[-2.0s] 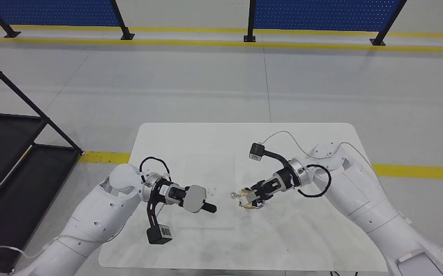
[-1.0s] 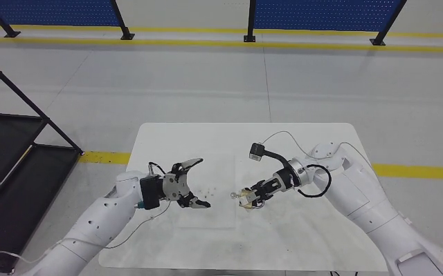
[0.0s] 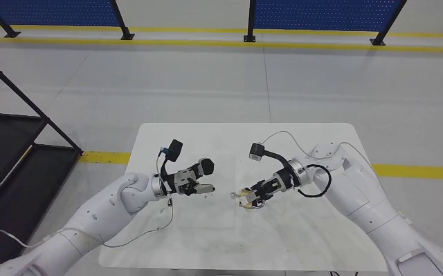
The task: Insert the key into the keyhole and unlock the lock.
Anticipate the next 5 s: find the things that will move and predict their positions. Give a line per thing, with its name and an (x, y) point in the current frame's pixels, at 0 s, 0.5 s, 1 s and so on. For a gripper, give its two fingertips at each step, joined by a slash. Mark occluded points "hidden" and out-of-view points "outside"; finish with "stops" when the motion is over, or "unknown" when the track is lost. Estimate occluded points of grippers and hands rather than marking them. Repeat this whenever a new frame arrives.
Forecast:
brass padlock: (251, 199) (251, 199) (251, 199) (251, 199) (251, 199) (251, 199) (251, 199) (251, 199) (251, 199) (248, 196) (248, 190)
robot's left gripper: (213, 163)/(212, 190) (227, 174)/(220, 185) (221, 183)/(217, 183) (228, 192)/(224, 193) (232, 194)/(231, 194) (235, 195)/(234, 195) (236, 194)/(235, 194) (237, 194)/(237, 194) (237, 193)/(237, 193) (236, 192)/(236, 192) (236, 189)/(236, 189)
robot's right gripper: (241, 204)/(241, 204) (241, 204)/(241, 204) (241, 204)/(241, 204) (241, 204)/(241, 204) (241, 204)/(241, 204) (241, 204)/(241, 204) (241, 204)/(241, 204) (241, 204)/(241, 204) (241, 204)/(241, 204) (237, 200)/(237, 200) (236, 194)/(236, 194)

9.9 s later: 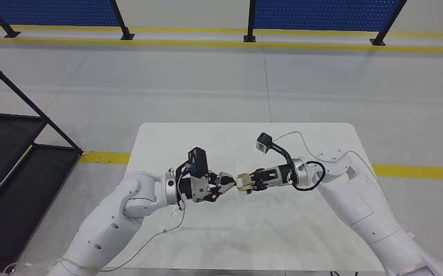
robot's left gripper: (236, 183)/(236, 184) (236, 183)/(236, 184) (235, 184)/(236, 184) (236, 184)/(236, 184) (236, 183)/(237, 183) (235, 182)/(235, 182) (234, 185)/(235, 186) (235, 183)/(235, 184) (235, 184)/(235, 184) (231, 176)/(235, 189) (199, 152)/(216, 197)

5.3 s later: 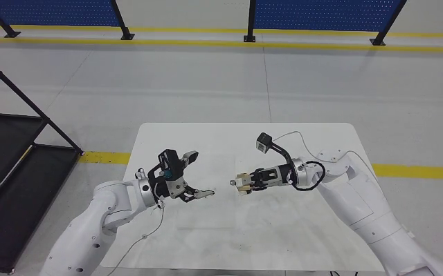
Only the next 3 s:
brass padlock: (248, 184) (258, 188) (260, 201) (261, 202) (260, 202) (262, 200) (252, 201)
small silver key: (233, 183) (247, 186) (251, 199) (253, 200) (252, 200) (253, 198) (247, 194)
robot's right gripper: (236, 185)/(236, 186) (248, 188)/(248, 189) (251, 202)/(252, 202) (254, 203)/(255, 203) (255, 202)/(255, 203) (256, 201)/(256, 201) (251, 198)/(261, 201)

